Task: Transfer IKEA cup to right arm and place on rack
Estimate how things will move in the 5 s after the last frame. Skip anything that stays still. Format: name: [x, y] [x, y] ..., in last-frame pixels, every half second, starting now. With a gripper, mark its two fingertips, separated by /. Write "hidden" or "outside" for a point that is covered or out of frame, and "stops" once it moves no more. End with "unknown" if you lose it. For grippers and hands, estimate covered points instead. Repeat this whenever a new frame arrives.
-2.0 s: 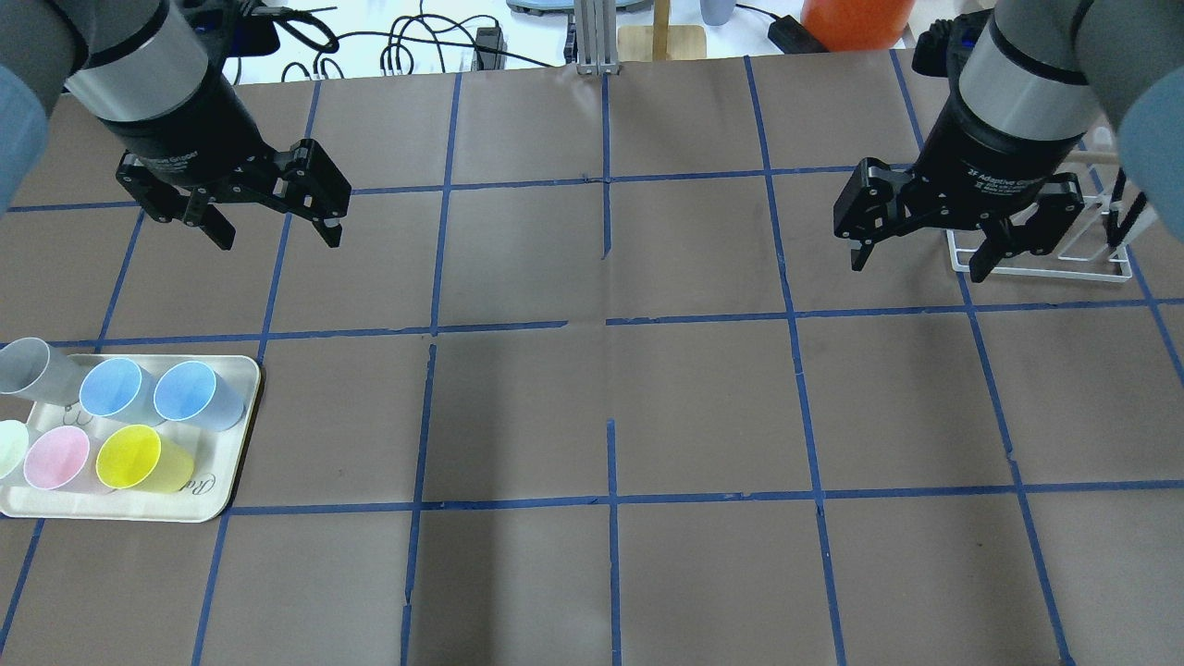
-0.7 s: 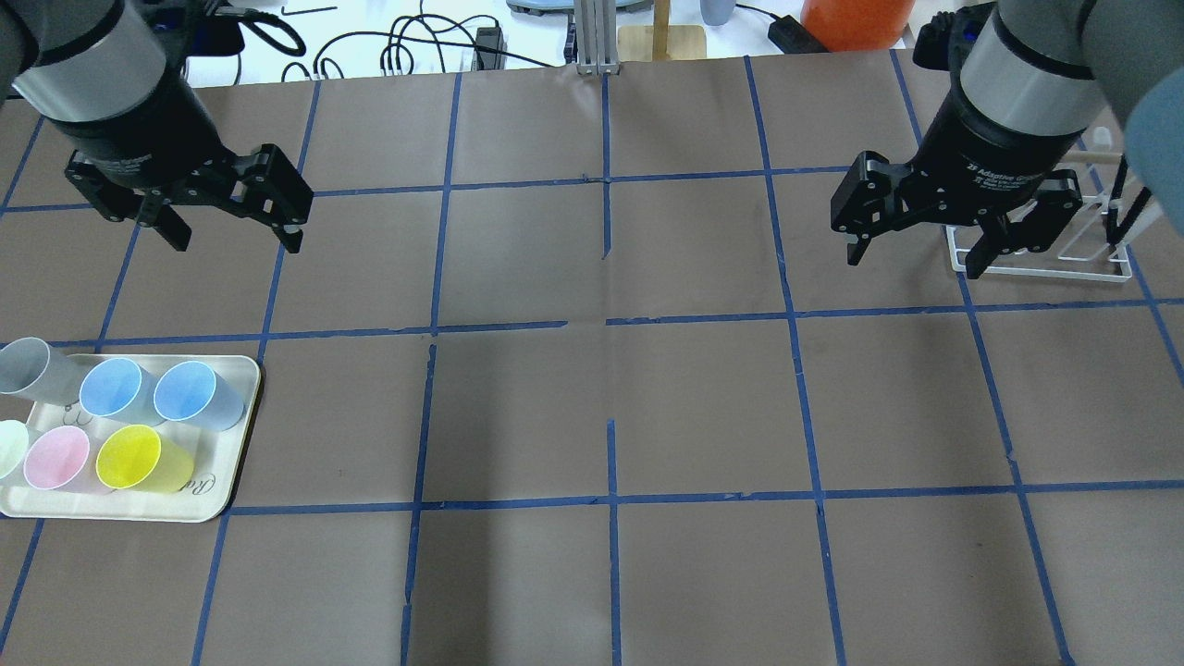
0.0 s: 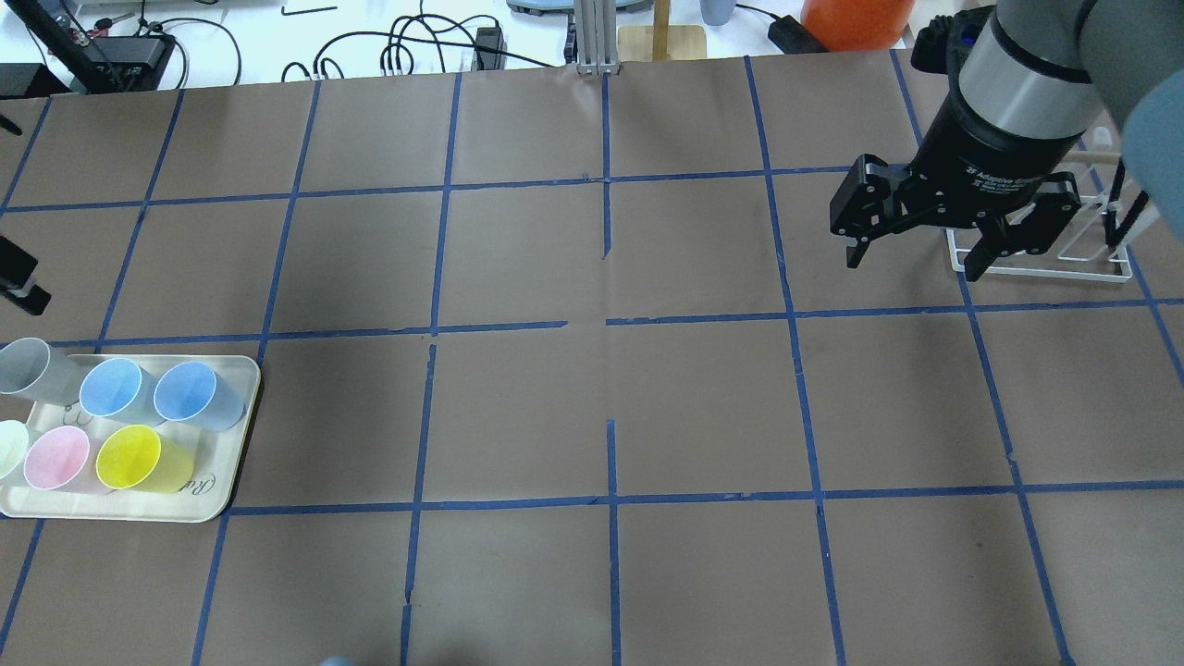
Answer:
white plastic cup: [13, 457] [13, 457] [13, 457] [13, 457] [13, 457] [12, 461] [10, 466] [4, 462] hidden [131, 163] [267, 97]
robot's left gripper: outside/[42, 305] outside outside outside outside outside/[12, 475] outside outside outside [129, 180]/[130, 179] [296, 108]/[296, 106]
robot's right gripper: [858, 259]/[965, 271] [858, 260]/[965, 272] [858, 260]/[966, 272] [857, 262]/[964, 273] [857, 262]/[965, 274] [858, 262]/[966, 274] [859, 262]/[967, 274] [858, 265]/[966, 277] [851, 257]/[957, 274] [811, 201]/[896, 257] [767, 83]/[807, 194]

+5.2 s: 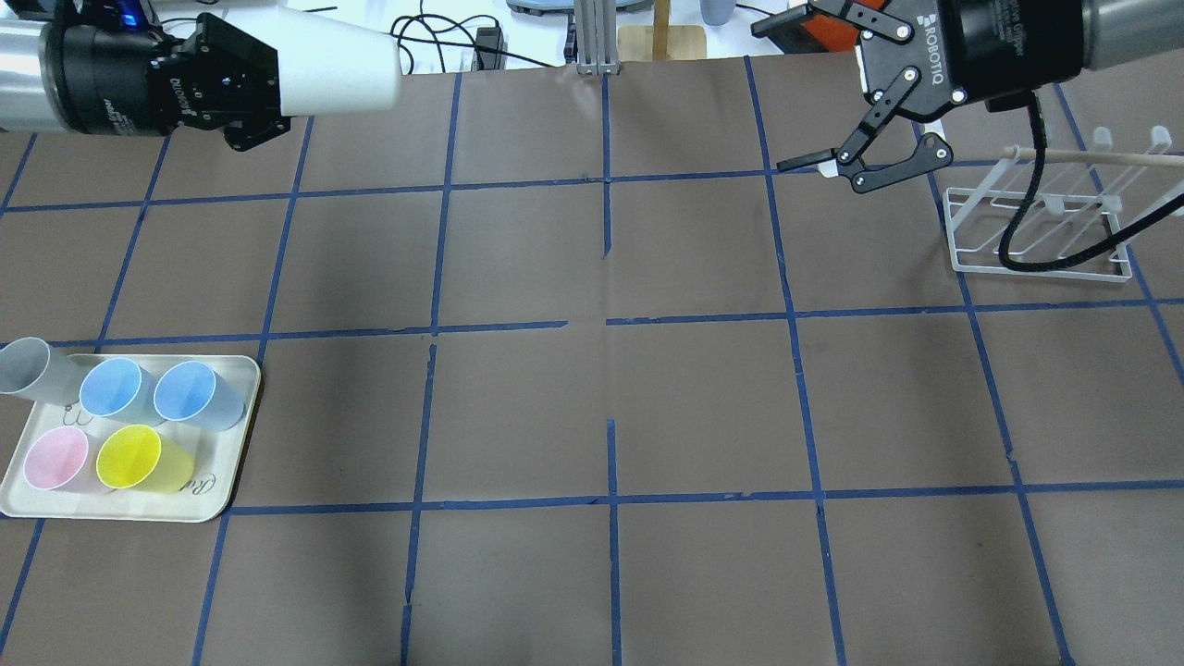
white plastic cup: [333, 65] [454, 33] [522, 22] [537, 22] stops
robot's left gripper: [344, 98]/[344, 95] [472, 45]/[471, 42] [546, 34]/[545, 31] [551, 36]/[550, 33] [551, 38]/[551, 35] [552, 38]/[551, 35] [551, 38]/[551, 34] [552, 38]/[551, 34] [552, 39]/[551, 35] [555, 53]/[547, 21] [546, 84]/outside
robot's right gripper: [756, 45]/[782, 166] outside/[721, 113] outside/[666, 107] outside/[658, 80] outside/[621, 81] outside/[616, 44] outside/[579, 41] outside/[564, 49] outside/[551, 43] stops

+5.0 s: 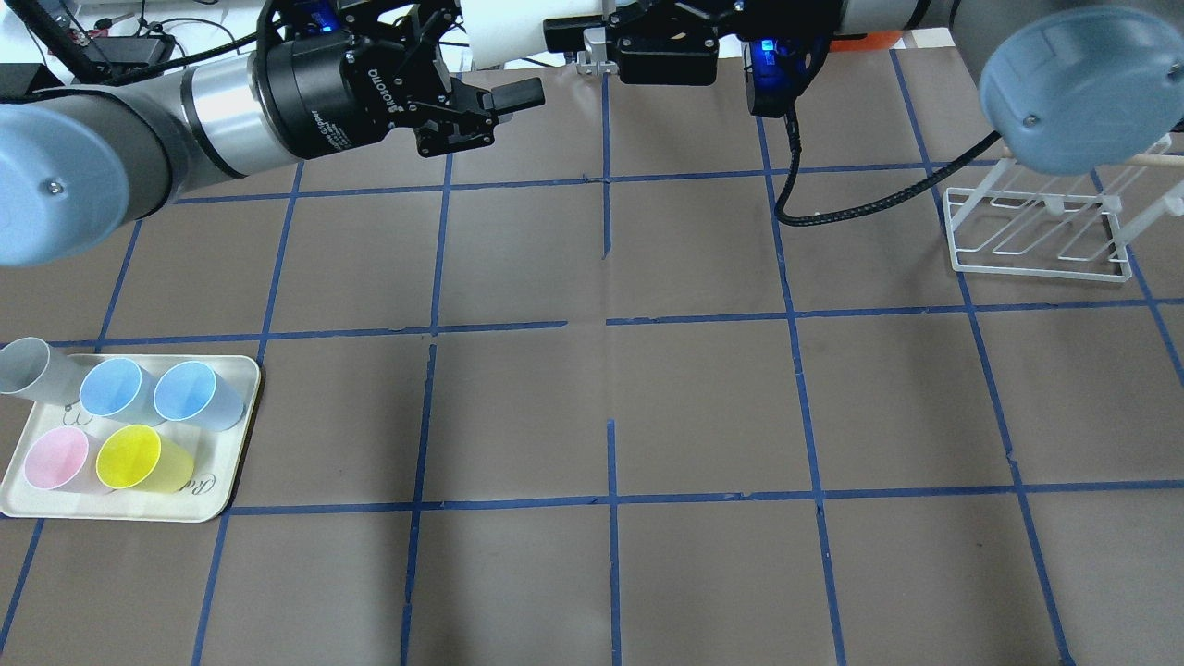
white plastic cup: [531, 19] [559, 8] [627, 0] [680, 0] [738, 72] [797, 150] [885, 184] [954, 159] [1002, 74] [1060, 78] [1069, 85]
robot's left gripper: [544, 84]/outside [507, 75]/outside [431, 95]/outside [373, 161]/[399, 106] [341, 219]/[412, 215] [262, 204]/[352, 220] [240, 220]/[337, 220] [244, 221]/[342, 220] [231, 233]/[331, 236] stops
robot's right gripper: outside/[550, 38] outside/[569, 25] outside outside/[716, 30] [757, 54]/[771, 127] [826, 136]/[869, 189] [911, 158]/[975, 184] [949, 88]/[1014, 105] [986, 42]/[1050, 54] [1039, 56]/[1101, 63] [1053, 62]/[1112, 69]

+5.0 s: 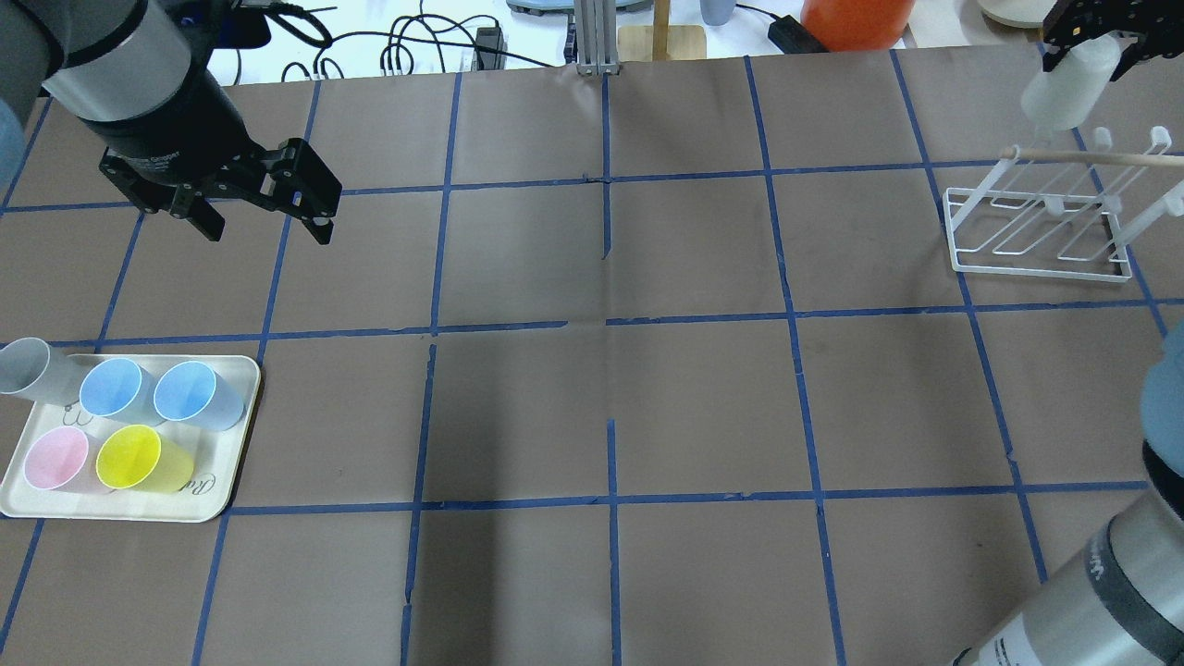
white plastic cup: [1069, 85] [1059, 94] [1050, 106] [1043, 119] [1033, 137] [1027, 148] [1027, 148] [1027, 148] hidden hidden hidden
robot's right gripper: [1052, 63]/[1110, 70] [1040, 75]/[1096, 83] [1035, 86]/[1090, 95] [1027, 100]/[1081, 109] [1022, 103]/[1084, 114] [1029, 87]/[1103, 100] [1061, 50]/[1154, 67] [971, 85]/[1084, 101] [914, 217]/[1030, 228] [869, 250]/[982, 259] [854, 265]/[961, 274]

